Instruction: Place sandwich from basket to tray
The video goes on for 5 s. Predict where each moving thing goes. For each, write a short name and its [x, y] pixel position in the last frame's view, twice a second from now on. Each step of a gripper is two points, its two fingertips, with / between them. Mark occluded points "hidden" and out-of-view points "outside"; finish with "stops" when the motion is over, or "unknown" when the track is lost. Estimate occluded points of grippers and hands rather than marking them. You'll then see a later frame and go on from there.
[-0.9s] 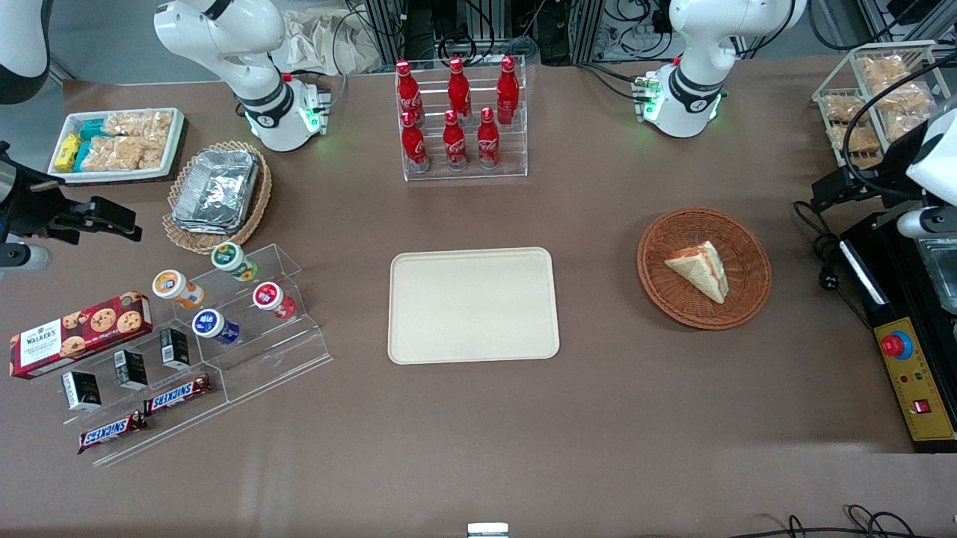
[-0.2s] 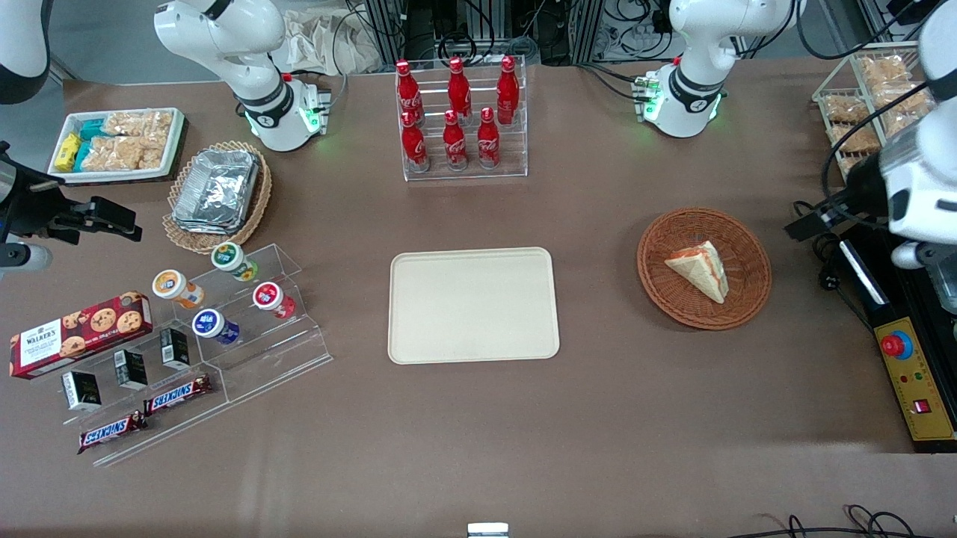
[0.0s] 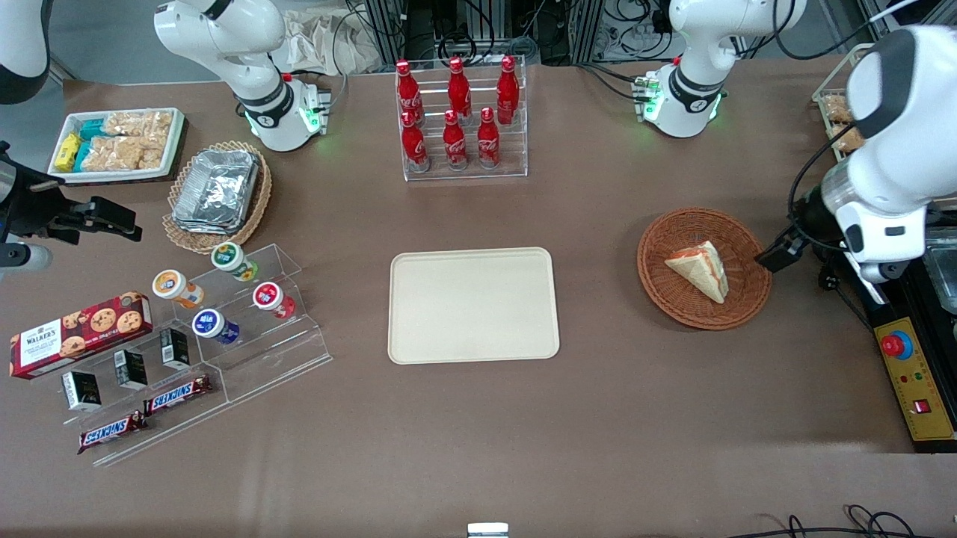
triangular sandwich: [700, 271] [700, 271] [700, 271] [700, 271] [703, 271] [719, 275] [758, 245] [629, 254] [558, 305] [534, 315] [525, 314]
gripper: [763, 261]/[793, 222] [726, 263]/[743, 226] [711, 269]/[726, 235] [697, 271]/[712, 240] [691, 267]/[700, 251] [707, 265]/[712, 258] [745, 229]/[754, 222] [621, 221]/[632, 218] [547, 279]/[557, 277] [527, 295]/[536, 293] [511, 298]/[539, 292]

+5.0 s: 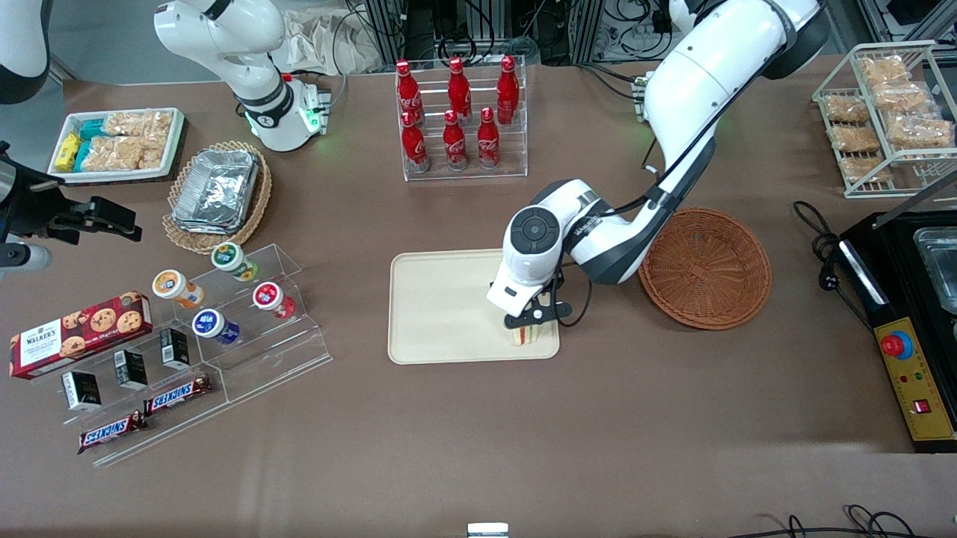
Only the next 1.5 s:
gripper: [510, 299]/[540, 292] [555, 301]/[599, 282] [723, 246]/[778, 228] [825, 202]/[889, 206]

